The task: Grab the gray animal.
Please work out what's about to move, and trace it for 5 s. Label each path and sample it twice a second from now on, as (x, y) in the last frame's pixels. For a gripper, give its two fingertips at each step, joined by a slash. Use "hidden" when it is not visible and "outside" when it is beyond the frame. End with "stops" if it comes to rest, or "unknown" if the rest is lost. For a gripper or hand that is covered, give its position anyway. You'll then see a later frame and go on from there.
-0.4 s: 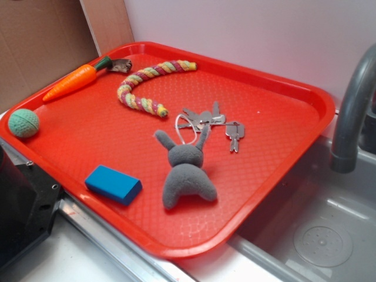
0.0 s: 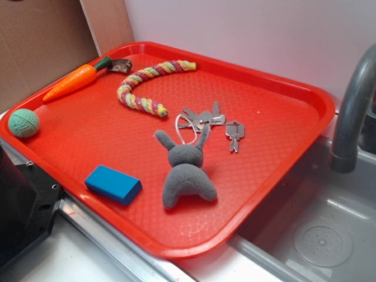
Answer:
gray plush rabbit: (186, 173) (186, 173) (186, 173) (186, 173) (186, 173) (179, 173) (175, 174) stops
robot's right gripper: outside/(22, 4) (53, 22)/(100, 15) (73, 43)/(121, 38) (159, 114)/(206, 122) (170, 145)/(215, 159) (143, 186)/(185, 206) (132, 165)/(164, 194) (166, 32)/(173, 65) (239, 46)/(227, 77) (186, 75)/(162, 117) (164, 120)/(144, 165)

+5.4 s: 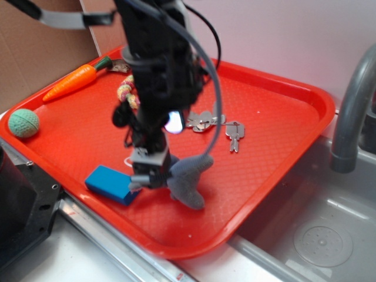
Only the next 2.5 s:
gray plush rabbit: (176, 175) (184, 175) (190, 173) (189, 173) (182, 177) (176, 181)
robot's right gripper: (181, 139)/(165, 180) (206, 160)/(189, 196) (208, 162)/(201, 181) (208, 160)/(200, 184) (195, 162)/(183, 201) (195, 181)/(186, 213)

